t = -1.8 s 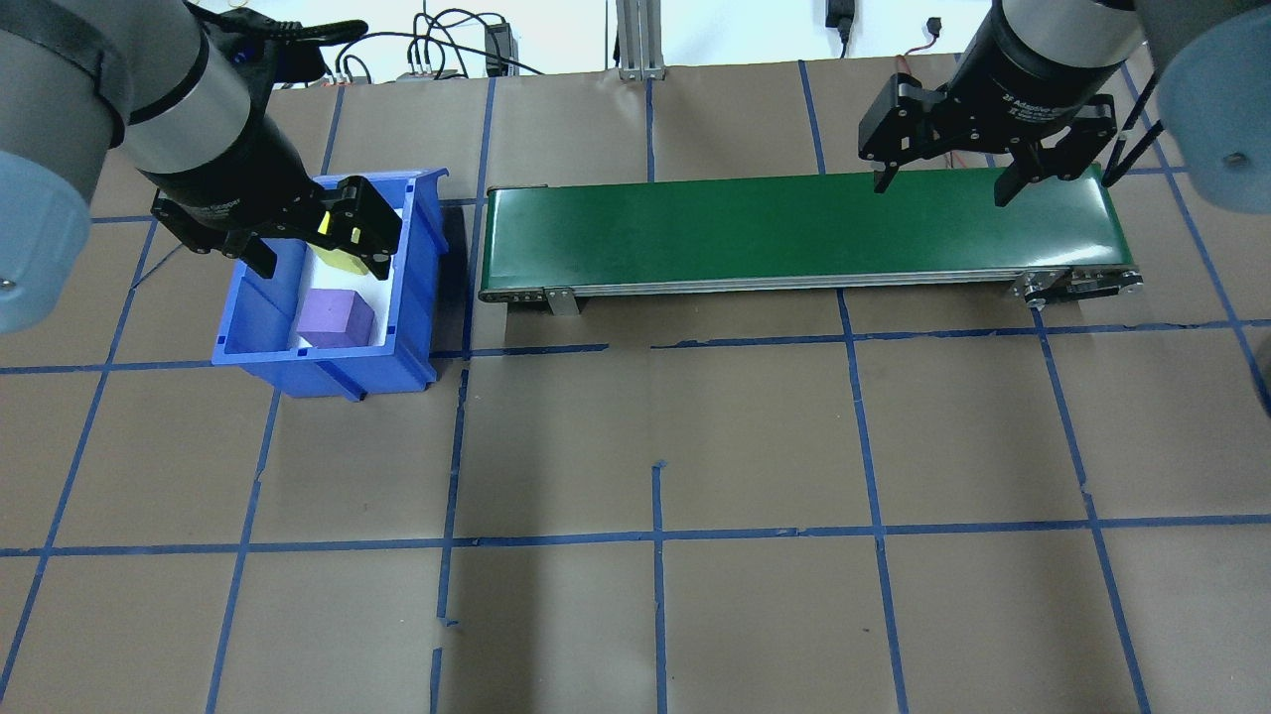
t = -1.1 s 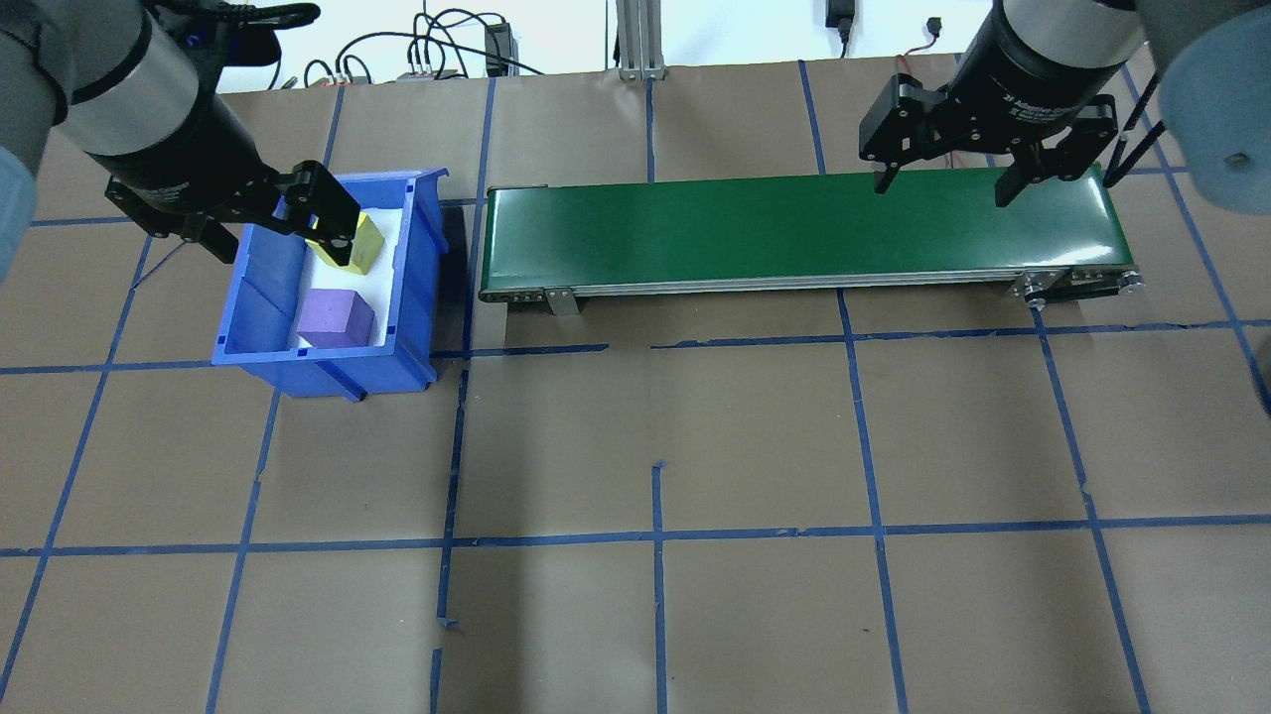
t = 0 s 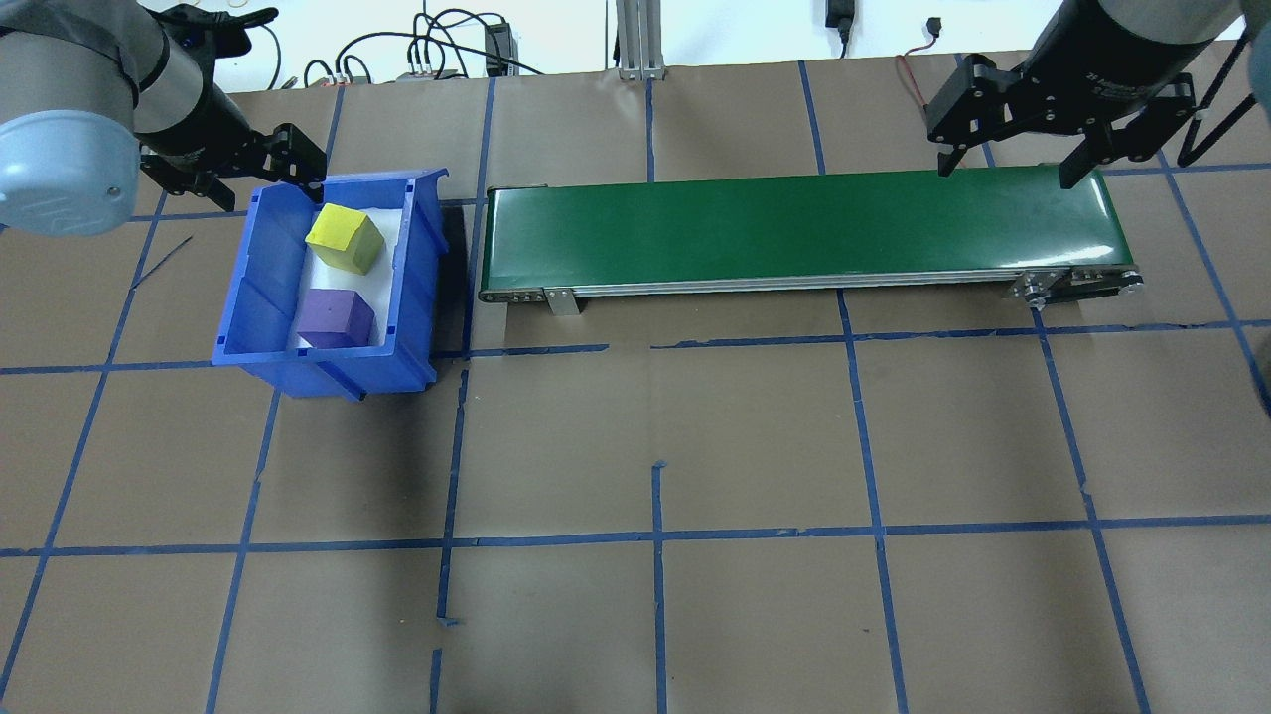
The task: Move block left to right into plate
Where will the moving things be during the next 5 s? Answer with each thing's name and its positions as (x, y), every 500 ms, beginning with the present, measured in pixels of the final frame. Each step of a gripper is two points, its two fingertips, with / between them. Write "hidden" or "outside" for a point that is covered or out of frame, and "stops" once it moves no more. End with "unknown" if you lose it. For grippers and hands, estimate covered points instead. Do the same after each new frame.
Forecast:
purple block: (336, 319) (336, 319) (336, 319) (336, 319) (336, 319) (336, 319) (336, 319) (336, 319) (315, 282) (308, 188) (376, 153)
left gripper: (230, 206)/(318, 198) (245, 215)/(328, 209) (243, 212)/(326, 209) (240, 206)/(323, 205) (236, 199)/(320, 199) (252, 226)/(333, 226) (286, 285)/(361, 283) (298, 318)/(373, 316) (276, 279)/(345, 285) (265, 180)/(337, 193) (332, 144)/(404, 159)
right gripper: (943, 175)/(1066, 186) (943, 175)/(1065, 185) (945, 176)/(1066, 187) (946, 181)/(1068, 193) (947, 188)/(1069, 198) (903, 195)/(1024, 203) (852, 208)/(973, 212) stops

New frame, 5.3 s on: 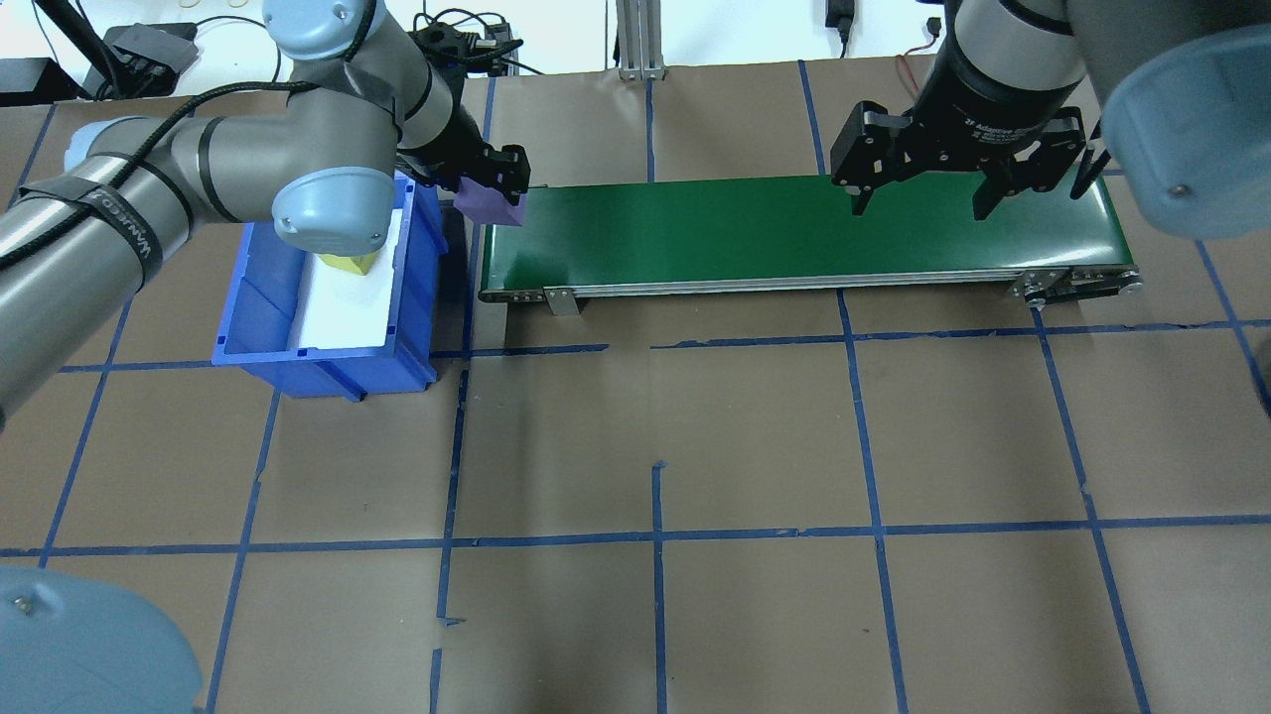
purple block: (490, 196) (550, 222) (574, 222) (601, 220) (627, 218) (653, 218) (677, 216) (702, 216) (732, 214) (758, 212) (784, 212)
yellow block: (346, 238) (346, 238) (346, 238) (346, 238) (346, 238) (346, 238) (346, 238) (335, 219) (312, 146) (436, 153) (498, 222)
left gripper: (449, 188)/(516, 202) (489, 201)/(556, 211) (426, 167)/(503, 180) (305, 152)/(383, 164) (308, 191)/(378, 202) (315, 212)/(383, 224) (306, 212)/(374, 225) (298, 211)/(366, 228) (269, 133)/(340, 155) (390, 137)/(464, 155) (451, 211)/(517, 223)
right gripper: (858, 214)/(979, 218) (858, 214)/(979, 218) (859, 214)/(980, 218) (862, 212)/(983, 218) (869, 209)/(990, 213) (914, 199)/(1035, 204) (1040, 184)/(1163, 207) (1121, 188)/(1235, 223) (1170, 140)/(1268, 174) (1142, 64)/(1247, 100) (1081, 59)/(1164, 97)

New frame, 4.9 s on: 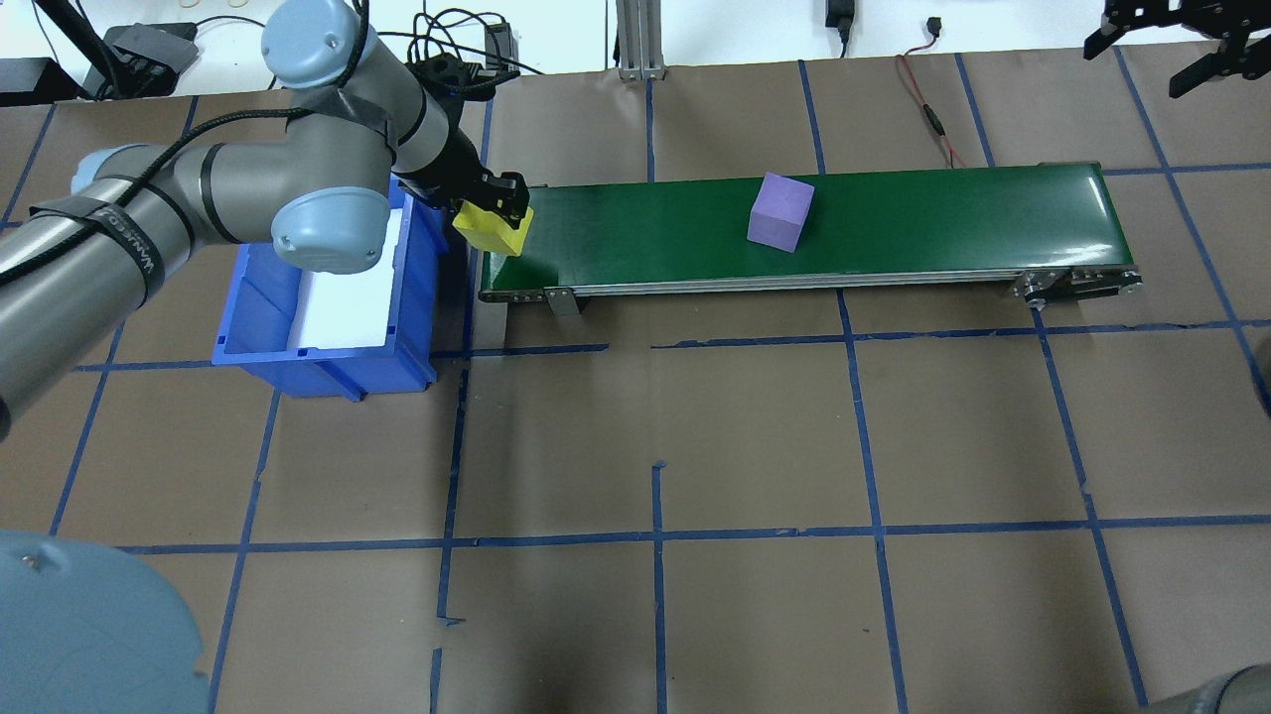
purple block: (781, 212) (807, 210) (834, 209) (860, 208) (885, 207) (912, 206) (939, 205) (963, 204) (985, 204) (995, 204) (1035, 200)
yellow block: (495, 220) (517, 231) (544, 230) (568, 229) (593, 227) (619, 226) (645, 225) (668, 224) (690, 224) (719, 222) (744, 222)
left gripper: (451, 212)/(516, 224) (453, 205)/(522, 215) (351, 203)/(437, 218) (226, 236)/(332, 246) (188, 261)/(301, 269) (219, 269)/(329, 276) (234, 266)/(343, 272) (230, 264)/(338, 270) stops
right gripper: (1086, 56)/(1172, 93) (1053, 82)/(1117, 121) (1042, 145)/(1099, 184) (1056, 161)/(1115, 204) (1059, 169)/(1119, 214) (1038, 183)/(1098, 228) (1009, 163)/(1065, 210) (982, 158)/(1037, 206) (966, 170)/(1021, 218) (963, 182)/(1021, 218) (1009, 183)/(1074, 209)

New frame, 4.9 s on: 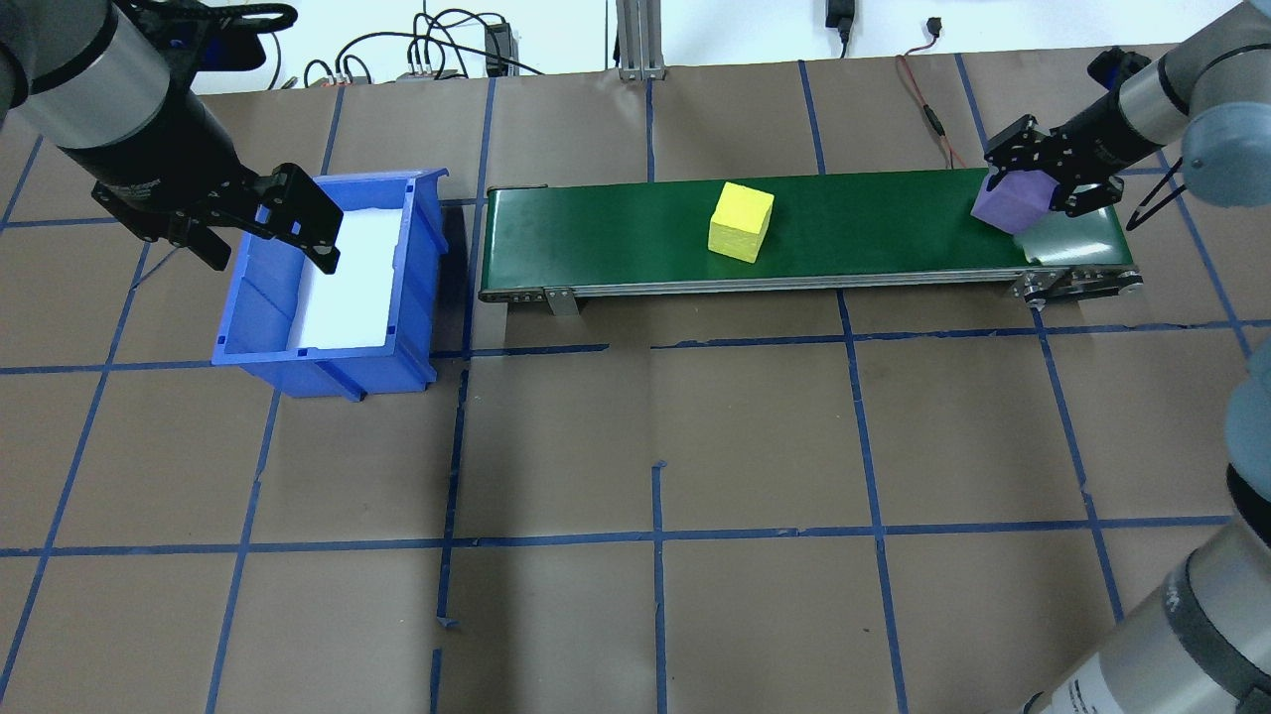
purple block: (1015, 198) (1152, 207) (1267, 266) hidden hidden hidden hidden hidden hidden hidden hidden
yellow block: (741, 222) (765, 220) (792, 219) (819, 217) (846, 216) (871, 216) (897, 215) (917, 214) (949, 212) (977, 212) (1002, 210)
left gripper: (220, 266)/(330, 272) (224, 269)/(333, 273) (221, 269)/(331, 273) (202, 267)/(313, 266) (196, 269)/(308, 266) (224, 280)/(337, 278) (238, 287)/(351, 285) stops
right gripper: (989, 180)/(1053, 208) (1123, 195)/(1199, 210) (1255, 262)/(1269, 274) outside outside outside (1142, 192)/(1217, 212) (1101, 183)/(1175, 207) (1004, 187)/(1075, 226) (981, 177)/(1047, 220) (974, 182)/(1040, 222)

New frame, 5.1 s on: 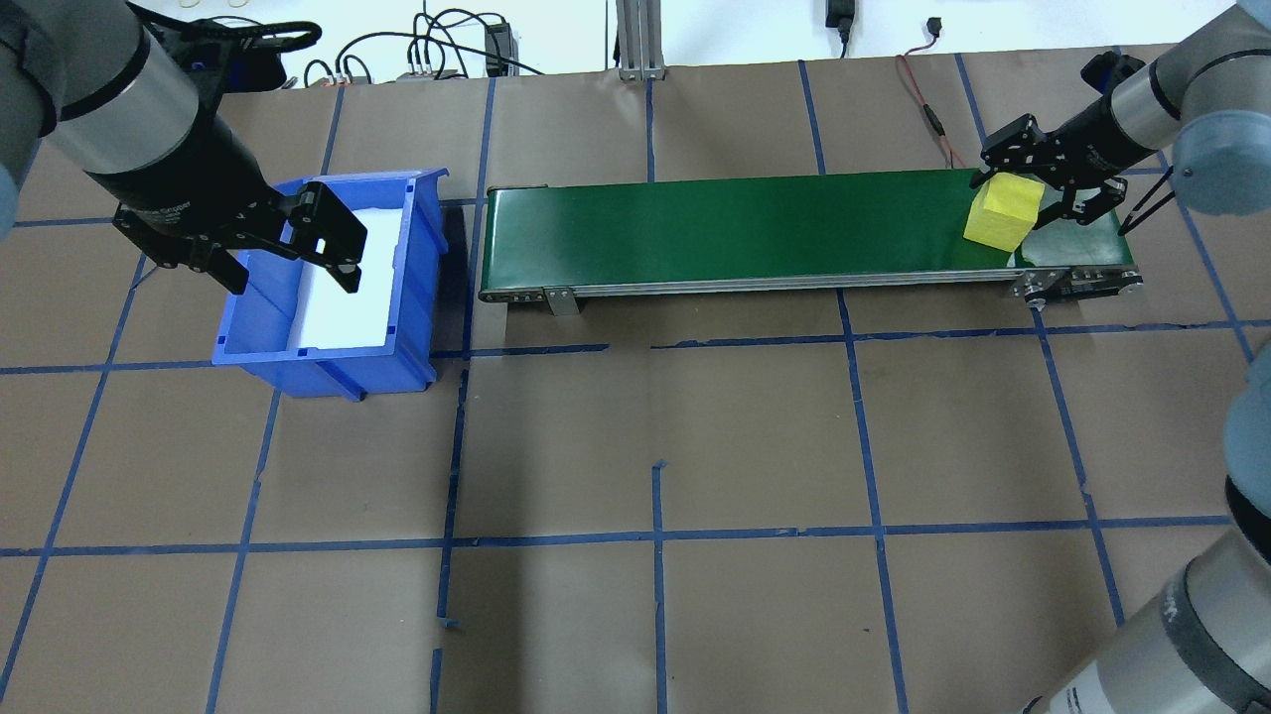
yellow block: (1005, 210) (1028, 217) (1089, 222) (1207, 285) (1267, 329) hidden hidden hidden hidden hidden hidden
right gripper: (973, 182)/(1039, 222) (986, 202)/(1056, 233) (1056, 216)/(1134, 226) (1186, 278)/(1231, 289) (1259, 321)/(1269, 333) outside outside outside outside outside outside

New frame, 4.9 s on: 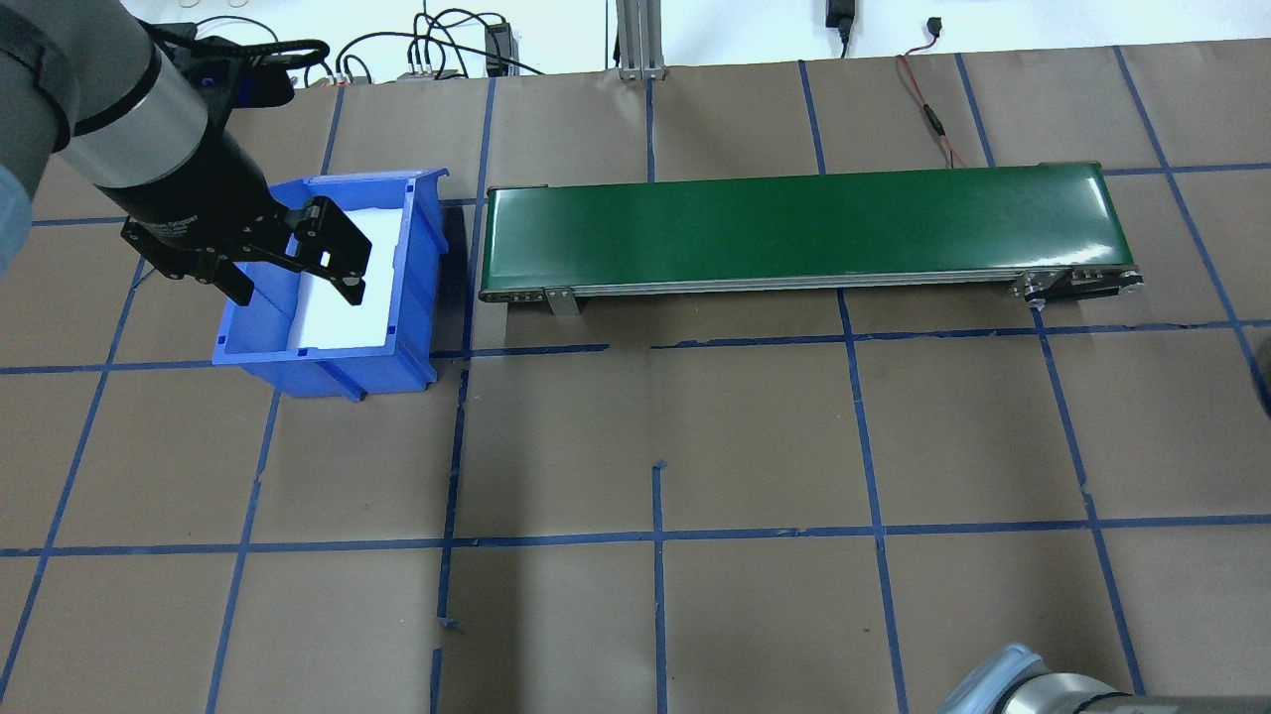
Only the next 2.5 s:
right gripper: outside (1147, 158)/(1229, 186) (853, 195)/(968, 211) (812, 212)/(927, 232) (796, 217)/(910, 238) (830, 222)/(945, 236)

